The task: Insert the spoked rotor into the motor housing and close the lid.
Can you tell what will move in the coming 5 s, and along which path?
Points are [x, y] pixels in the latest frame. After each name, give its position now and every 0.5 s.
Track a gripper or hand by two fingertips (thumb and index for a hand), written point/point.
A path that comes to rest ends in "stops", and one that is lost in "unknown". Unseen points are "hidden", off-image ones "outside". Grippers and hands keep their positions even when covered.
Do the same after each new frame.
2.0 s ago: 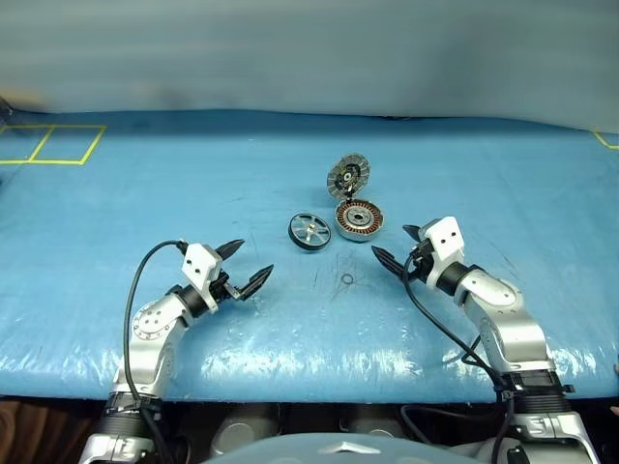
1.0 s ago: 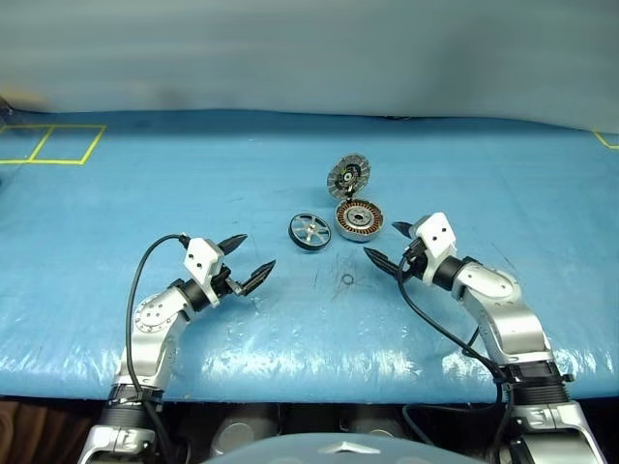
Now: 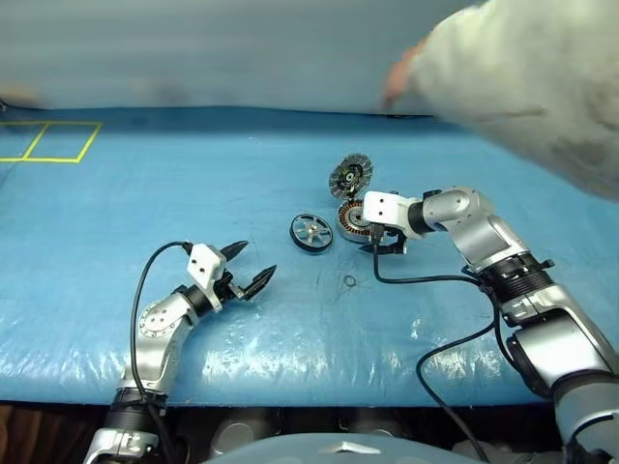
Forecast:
motor housing with copper coils: [359, 220] [358, 215] [382, 200] [419, 262] [421, 265] [421, 265] [415, 264] [402, 263] [337, 274] [306, 300] [286, 299]
round metal motor lid: [348, 176] [341, 174] [360, 163] [431, 208] [439, 214] [440, 215] [439, 216] [434, 217] [368, 221] [332, 247] [299, 243]
left gripper: [249, 242]/[277, 266] [246, 244]/[275, 267] [246, 244]/[275, 267] [248, 244]/[276, 268] [248, 244]/[277, 268] [250, 244]/[278, 268] [249, 245]/[277, 269] [247, 247]/[275, 271] [242, 249]/[270, 272] [240, 252]/[268, 276] [235, 251]/[264, 276]
right gripper: [368, 214]/[359, 248] [364, 215]/[354, 250] [373, 193]/[351, 228] [378, 209]/[360, 244] [400, 232]/[381, 267] [420, 258]/[405, 293] [412, 263]/[402, 298] [401, 259]/[392, 288] [341, 276]/[334, 306] [312, 297]/[305, 331] [299, 278]/[290, 324]
human hand: [400, 97]/[385, 107] [336, 172]/[320, 180] [358, 161]/[343, 172] [427, 196]/[391, 186] [564, 208]/[503, 172] outside outside outside outside outside outside

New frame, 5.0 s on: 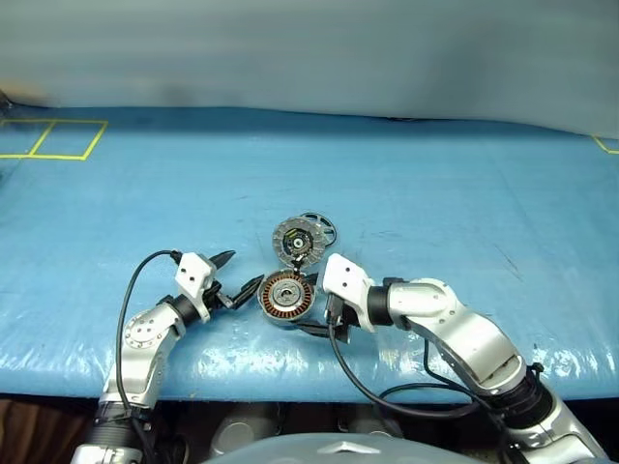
small metal ring washer: hidden [352, 279] [352, 279] [333, 284] [309, 289] [289, 294] stops
left gripper: [235, 251]/[264, 276] [235, 253]/[263, 278] [233, 264]/[258, 292] [237, 263]/[260, 295] [240, 263]/[263, 297] [243, 266]/[266, 301] stops
right gripper: [299, 278]/[290, 324] [341, 267]/[326, 301] [357, 263]/[337, 285] [336, 270]/[321, 290] [309, 280]/[301, 295] [290, 286]/[285, 299] [285, 288]/[280, 302] stops

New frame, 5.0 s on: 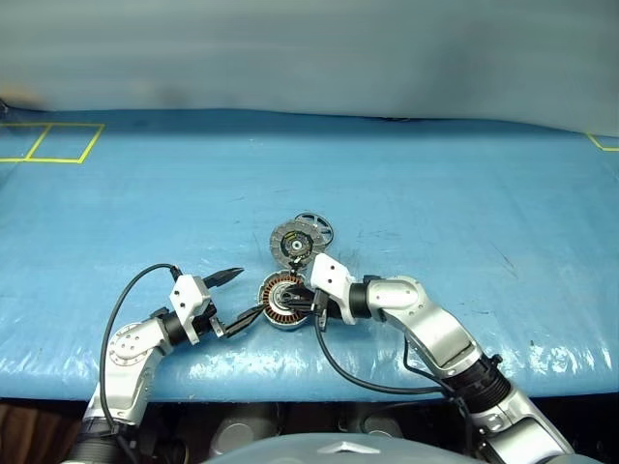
right gripper: [285, 289]/[280, 303] [284, 288]/[280, 302] [284, 288]/[280, 302] [287, 281]/[279, 309] [285, 286]/[283, 295] [284, 288]/[283, 293] [288, 284]/[286, 288] [288, 282]/[287, 287] [327, 272]/[324, 281] [352, 218]/[344, 230] [330, 223]/[320, 233]

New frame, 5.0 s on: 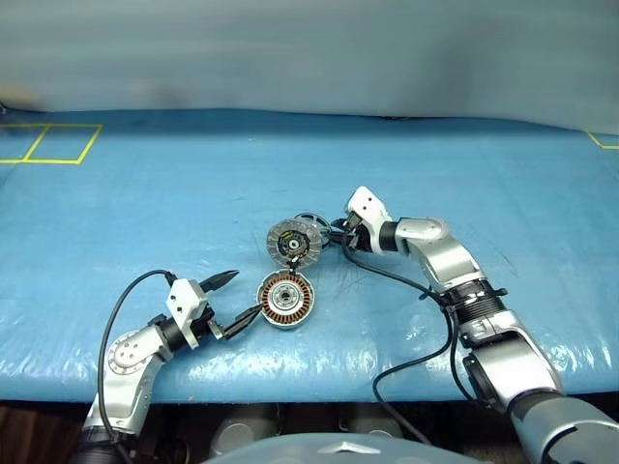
spoked rotor: [311, 232] [310, 232] [331, 229] [356, 246] [339, 275] [302, 282] [298, 289] [299, 288] [293, 289] [290, 289] [284, 291]
right gripper: [330, 223]/[320, 233] [320, 229]/[316, 236] [342, 231]/[337, 236] [368, 251]/[364, 255] [352, 281]/[348, 286] [315, 287]/[312, 292] [310, 291]/[308, 296] [311, 289]/[309, 295] [306, 290]/[303, 296] [304, 289]/[301, 295] [298, 290]/[295, 297]

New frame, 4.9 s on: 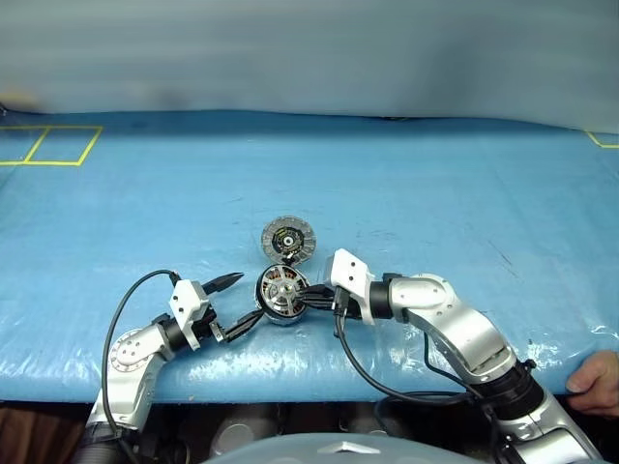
round metal motor lid: [288, 241] [289, 241] [289, 241] [289, 241] [289, 241] [289, 241] [289, 241] [288, 240] [285, 239] [280, 254] [278, 267]
right gripper: [297, 291]/[294, 298] [301, 285]/[298, 292] [299, 283]/[298, 298] [289, 275]/[287, 287] [276, 286]/[273, 301] [284, 283]/[282, 295] [282, 282]/[281, 286] [290, 254]/[289, 258] [311, 219]/[310, 222] [287, 238]/[286, 242] [279, 252]/[277, 259]

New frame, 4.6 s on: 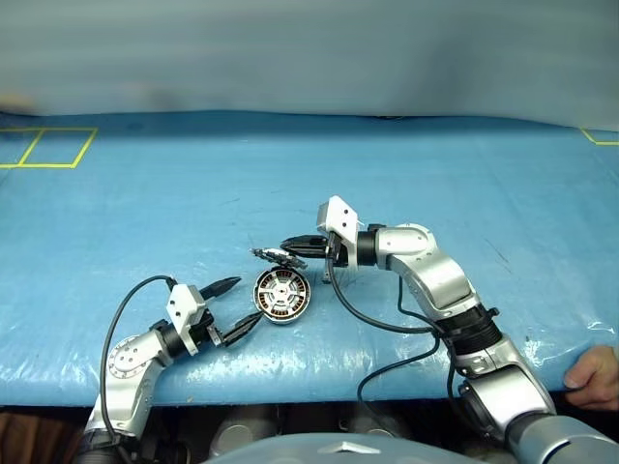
round metal motor lid: [280, 257] [277, 270] [275, 283] [274, 288] [274, 289] [274, 289] [280, 289] [286, 288] stops
right gripper: [281, 243]/[280, 246] [278, 255]/[276, 262] [275, 267]/[272, 277] [270, 261]/[259, 298] [273, 261]/[260, 304] [271, 268]/[263, 302] [276, 268]/[269, 302] [281, 268]/[277, 302] [281, 267]/[277, 301] stops

